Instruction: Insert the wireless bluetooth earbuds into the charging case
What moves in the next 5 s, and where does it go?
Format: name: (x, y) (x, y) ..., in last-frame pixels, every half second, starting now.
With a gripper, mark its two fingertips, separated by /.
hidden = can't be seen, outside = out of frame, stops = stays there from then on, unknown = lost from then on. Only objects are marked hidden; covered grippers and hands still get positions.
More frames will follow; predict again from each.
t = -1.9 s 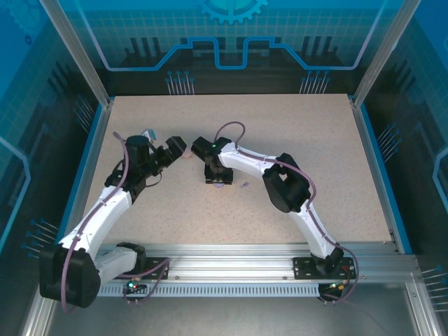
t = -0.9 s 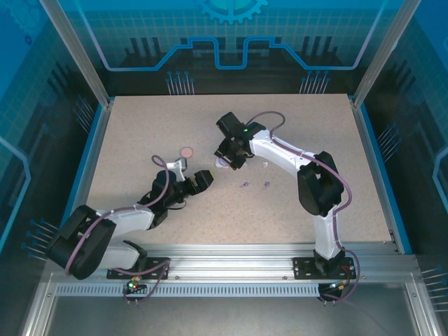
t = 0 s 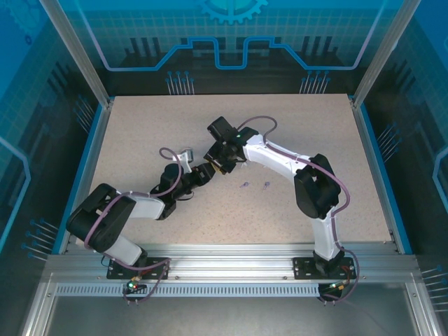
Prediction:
robot's left gripper: (209, 168)/(214, 165) (209, 164)/(213, 162) (209, 163)/(211, 162) (208, 164)/(211, 162) (216, 161)/(218, 161) (221, 165)/(223, 165) (222, 164)/(224, 164) (221, 164)/(224, 164) (225, 164)/(227, 164) (228, 163)/(230, 164) (229, 164)/(231, 165)
robot's right gripper: (209, 161)/(217, 168) (206, 159)/(214, 167) (206, 159)/(213, 166) (205, 149)/(218, 162) (241, 149)/(256, 159) (234, 159)/(246, 160) (226, 161)/(236, 160) (237, 157)/(247, 159) (238, 162)/(244, 161) (238, 164)/(243, 163) (235, 164)/(239, 163)

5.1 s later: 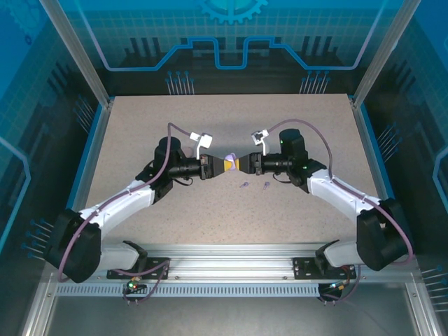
purple charging case: (230, 161) (232, 156) (239, 153) (242, 154) (240, 155) (240, 153) (239, 152) (239, 151) (239, 151) (238, 150) (228, 143)
robot's left gripper: (229, 164)/(231, 164) (228, 162)/(230, 163) (220, 147)/(233, 151) (228, 147)/(237, 149) (233, 154)/(238, 155) (236, 156)/(240, 157) (238, 158)/(241, 159) (239, 157)/(241, 158) (239, 156)/(241, 157) (239, 155)/(241, 156) (229, 148)/(231, 149)
robot's right gripper: (234, 163)/(238, 162) (235, 161)/(235, 161) (246, 152)/(246, 152) (248, 153)/(248, 153) (246, 155)/(246, 155) (244, 151)/(244, 151) (244, 151)/(244, 151) (244, 151)/(244, 151) (244, 151)/(244, 151) (245, 151)/(250, 148) (258, 143)/(272, 142)

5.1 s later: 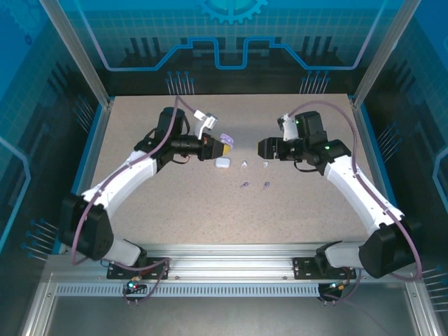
purple charging case: (226, 142) (207, 126) (201, 127) (198, 127) (198, 128) (199, 128) (200, 130) (202, 131) (202, 132) (204, 132) (207, 134)
purple earbud: (244, 185) (244, 185) hidden hidden hidden (244, 185) hidden hidden (234, 185) (234, 184) hidden
robot's left gripper: (226, 146)/(229, 148) (210, 130)/(213, 132) (203, 131)/(207, 133) (201, 131)/(205, 133) (201, 131)/(205, 133) (201, 132)/(205, 134) (203, 134)/(207, 136) stops
robot's right gripper: (259, 148)/(273, 149) (249, 180)/(265, 185) (243, 184)/(255, 191) (241, 181)/(250, 187) (244, 183)/(249, 186) (243, 183)/(246, 184) (233, 182)/(239, 181) (233, 184)/(240, 184) (233, 183)/(239, 185) (233, 184)/(237, 185) (240, 183)/(241, 183)

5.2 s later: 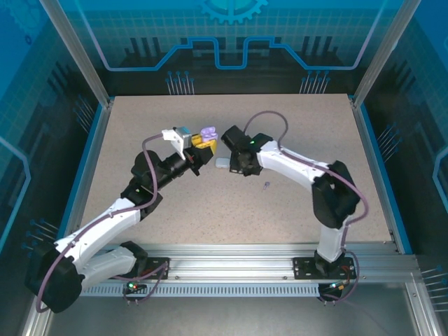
purple charging case: (209, 134) (216, 136) (219, 134) (220, 131) stops
robot's left gripper: (211, 137)/(215, 141) (220, 140)/(223, 144) (219, 133)/(223, 137) (223, 130)/(227, 135) stops
robot's right gripper: (242, 169)/(243, 169) (259, 135)/(260, 135) (245, 116)/(246, 115) (225, 123)/(226, 122) (227, 124)/(228, 124) (226, 125)/(227, 125) (227, 127)/(227, 127) (227, 132)/(227, 132) (220, 133)/(228, 128) (225, 124)/(242, 116) (241, 123)/(256, 120)

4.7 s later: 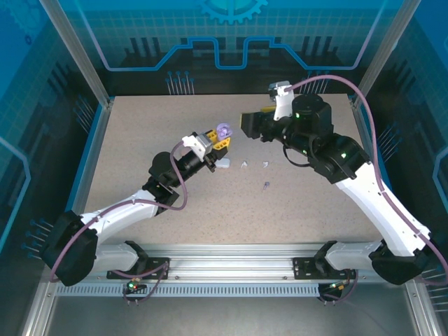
purple charging case: (223, 132) (223, 130) (223, 130) (222, 130) (222, 130) (221, 130) (219, 131) (214, 132) (212, 133) stops
purple earbud: (225, 132) (223, 131) (223, 131) (223, 131) (223, 131) (222, 131) (219, 132) (215, 134) (212, 135) stops
robot's left gripper: (225, 133)/(229, 137) (224, 132)/(228, 137) (224, 132)/(228, 137) (224, 132)/(228, 137) (224, 132)/(228, 137) (224, 132)/(228, 137) (219, 132)/(223, 136) (216, 133)/(220, 137) stops
robot's right gripper: (243, 116)/(261, 111) (237, 127)/(250, 125) (240, 126)/(252, 124) (232, 128)/(244, 125) (226, 132)/(237, 129) (245, 121)/(260, 119) (273, 160)/(289, 166) (264, 178)/(276, 184) (262, 180)/(271, 185) (263, 182)/(270, 186) (263, 182)/(268, 184)

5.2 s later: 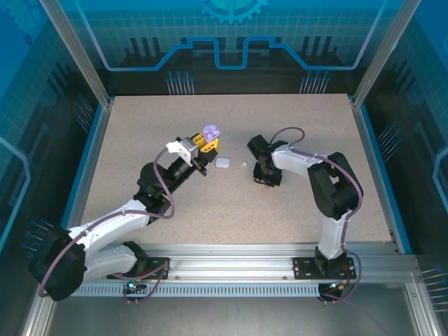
purple charging case: (211, 133) (211, 134) (211, 134) (211, 134) (211, 134) (211, 134) (212, 133) (218, 133) (229, 134) (233, 134) (233, 133)
purple earbud: (211, 135) (211, 136) (211, 136) (211, 136) (211, 136) (211, 136) (212, 136) (217, 136) (227, 137) (231, 136) (231, 136)
robot's left gripper: (212, 134)/(217, 138) (213, 135)/(217, 139) (213, 135)/(217, 139) (213, 135)/(217, 139) (213, 135)/(217, 139) (213, 135)/(217, 139) (213, 135)/(218, 139) (218, 134)/(222, 138) (231, 136)/(235, 141) (235, 135)/(239, 140) (235, 135)/(239, 140)
robot's right gripper: (263, 183)/(267, 184) (262, 183)/(268, 183) (262, 183)/(268, 182) (263, 185)/(270, 184) (263, 185)/(269, 185) (264, 184)/(268, 184) (264, 174)/(267, 174) (262, 121)/(266, 122) (243, 112)/(248, 112) (239, 127)/(243, 126) (239, 129)/(243, 128)

